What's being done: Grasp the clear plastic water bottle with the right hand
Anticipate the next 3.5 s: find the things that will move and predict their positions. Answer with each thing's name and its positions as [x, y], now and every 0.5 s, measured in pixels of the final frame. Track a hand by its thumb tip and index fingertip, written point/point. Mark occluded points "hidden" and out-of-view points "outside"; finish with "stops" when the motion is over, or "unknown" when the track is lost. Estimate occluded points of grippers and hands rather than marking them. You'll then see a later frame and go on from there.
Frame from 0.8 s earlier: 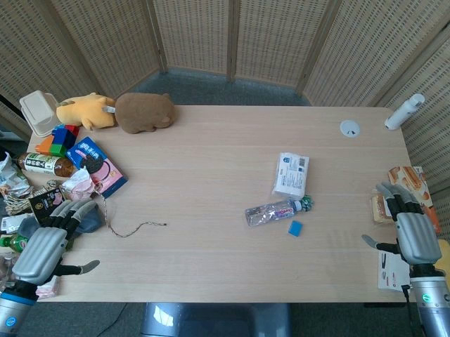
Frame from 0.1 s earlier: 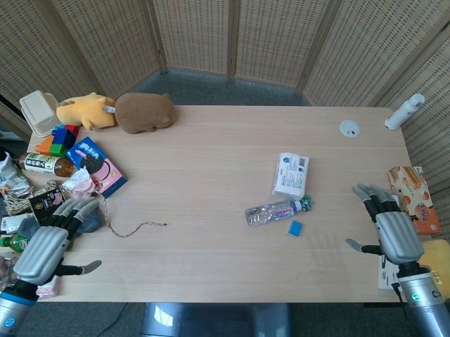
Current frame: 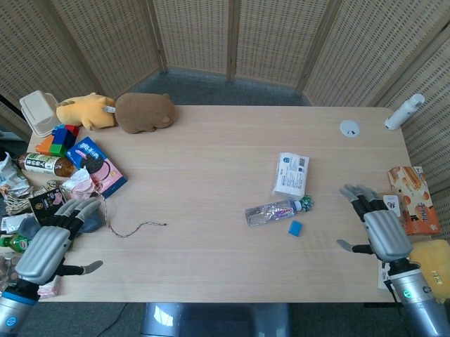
clear plastic water bottle: [273, 213] [273, 213] [273, 213] [273, 213] [273, 213] [275, 217] [282, 223] [295, 219]
left robot hand: [103, 263]/[101, 201] [108, 258]/[108, 200] [110, 256]/[110, 199] stops
right robot hand: [337, 241]/[340, 190] [278, 253]/[260, 207] [265, 245]/[246, 203] [263, 242]/[244, 203] [265, 238]/[247, 201] [268, 235]/[256, 209] [273, 235]/[263, 215] [280, 231]/[273, 210]

